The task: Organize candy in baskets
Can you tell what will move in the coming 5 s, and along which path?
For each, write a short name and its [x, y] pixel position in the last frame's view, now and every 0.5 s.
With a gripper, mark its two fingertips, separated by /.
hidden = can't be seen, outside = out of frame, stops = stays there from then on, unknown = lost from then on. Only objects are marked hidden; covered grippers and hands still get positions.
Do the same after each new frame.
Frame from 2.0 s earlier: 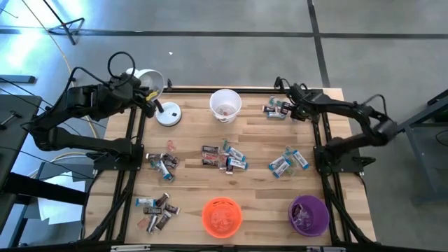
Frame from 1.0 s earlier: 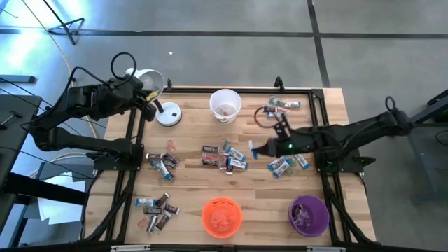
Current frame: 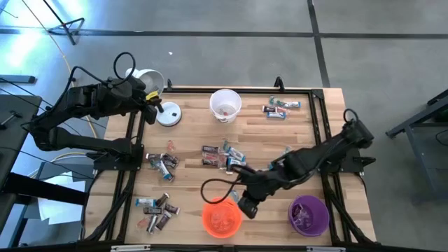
blue and white candy bar: [237, 198] [226, 201] [222, 211] [222, 220] stops
robot's left gripper: [159, 98]/[161, 99] [160, 102]/[162, 104] [160, 103]/[162, 105] [160, 103]/[162, 105] [160, 103]/[162, 105] [158, 97]/[160, 99] [150, 85]/[152, 87] [140, 77]/[143, 78] [133, 73]/[136, 74] [136, 71]/[139, 72] [150, 72]/[152, 73]
robot's right gripper: [240, 203]/[240, 203] [229, 206]/[229, 206] [225, 216]/[226, 215] [223, 215]/[227, 212] [232, 192]/[236, 188] [272, 166]/[275, 160] [272, 134]/[276, 129] [276, 118]/[280, 114] [287, 119]/[291, 115] [290, 115]/[294, 111] [291, 114]/[295, 110]

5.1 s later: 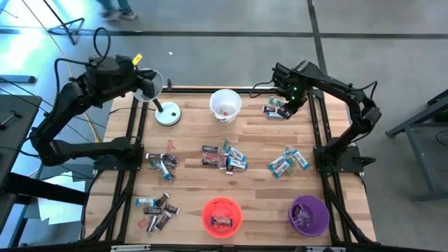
robot's left gripper: [154, 71]/[156, 72] [108, 53]/[111, 54] [140, 78]/[142, 80] [170, 112]/[171, 114] [176, 127]/[177, 129] [177, 130]/[178, 132] [177, 130]/[178, 132] [177, 127]/[178, 128] [177, 124]/[178, 126] stops
robot's right gripper: [292, 114]/[295, 110] [294, 115]/[297, 111] [298, 112]/[302, 108] [303, 108]/[307, 104] [298, 103]/[302, 98] [298, 107]/[300, 102] [299, 108]/[300, 103] [293, 105]/[294, 100] [292, 105]/[293, 101] [296, 105]/[297, 101] [295, 110]/[297, 106]

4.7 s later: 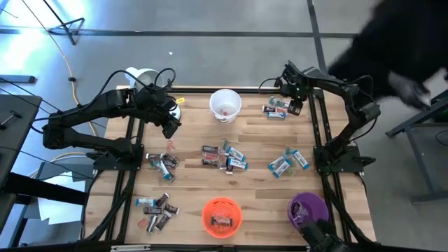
blue and white candy bar: [277, 115] [277, 115] [277, 115] [277, 115] [277, 115] [277, 115] [277, 115] [277, 115] [278, 115] [280, 114] [278, 129]
robot's right gripper: [296, 106]/[298, 102] [295, 112]/[297, 108] [299, 124]/[301, 120] [295, 121]/[297, 117] [281, 122]/[282, 118] [275, 117]/[275, 112] [277, 117]/[277, 112] [277, 118]/[277, 114] [280, 121]/[280, 120] [283, 116]/[283, 116] [281, 125]/[281, 125]

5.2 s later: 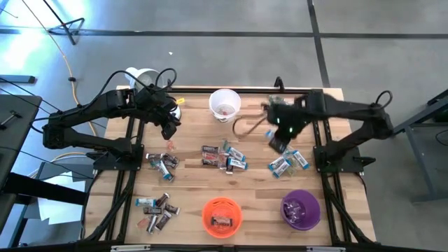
blue and white candy bar: [276, 139] [249, 185] [232, 207] [225, 212] [223, 217] stops
robot's left gripper: [179, 121]/[180, 123] [179, 123]/[180, 125] [180, 125]/[180, 127] [180, 125]/[180, 127] [180, 125]/[180, 127] [180, 124]/[181, 126] [188, 116]/[189, 118] [194, 110]/[194, 112] [199, 104]/[199, 106] [205, 114]/[205, 116] [207, 121]/[208, 123]
robot's right gripper: [276, 142]/[276, 142] [245, 185]/[245, 185] [234, 216]/[234, 216] [226, 216]/[228, 211] [228, 200]/[231, 195] [259, 147]/[261, 142] [282, 121]/[284, 117] [276, 114]/[279, 111] [274, 113]/[275, 109] stops

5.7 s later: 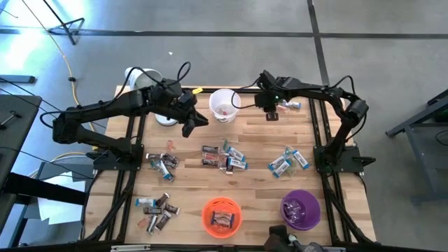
robot's left gripper: [207, 121]/[208, 123] [207, 121]/[208, 123] [207, 121]/[208, 123] [207, 121]/[208, 123] [207, 121]/[208, 123] [207, 121]/[207, 123] [202, 117]/[203, 119] [201, 113]/[202, 114] [199, 107]/[200, 108] [200, 109]/[200, 110] [200, 110]/[201, 112]
robot's right gripper: [264, 109]/[263, 105] [266, 109]/[266, 105] [267, 111]/[267, 107] [270, 110]/[270, 109] [265, 109]/[265, 109] [241, 100]/[241, 100] [238, 104]/[238, 104] [242, 107]/[242, 107] [252, 123]/[252, 123] [264, 158]/[264, 157] [296, 199]/[297, 199]

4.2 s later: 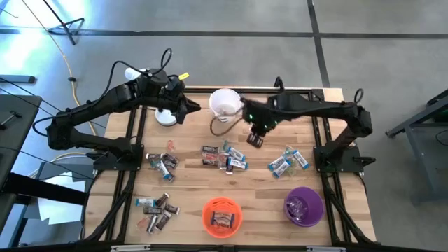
robot's left gripper: [199, 107]/[200, 108] [200, 111]/[201, 112] [200, 109]/[201, 111] [202, 106]/[202, 108] [202, 106]/[203, 108] [202, 107]/[202, 109] [205, 109]/[206, 110] [206, 108]/[206, 110] [205, 104]/[206, 106] [206, 96]/[207, 98] [204, 85]/[205, 87]
robot's right gripper: [255, 132]/[255, 131] [274, 181]/[274, 181] [309, 202]/[309, 202] [310, 209]/[317, 204] [289, 187]/[295, 181] [285, 145]/[289, 139] [290, 131]/[294, 127] [289, 127]/[293, 122] [289, 119]/[291, 114] [289, 116]/[292, 111] [288, 112]/[290, 108]

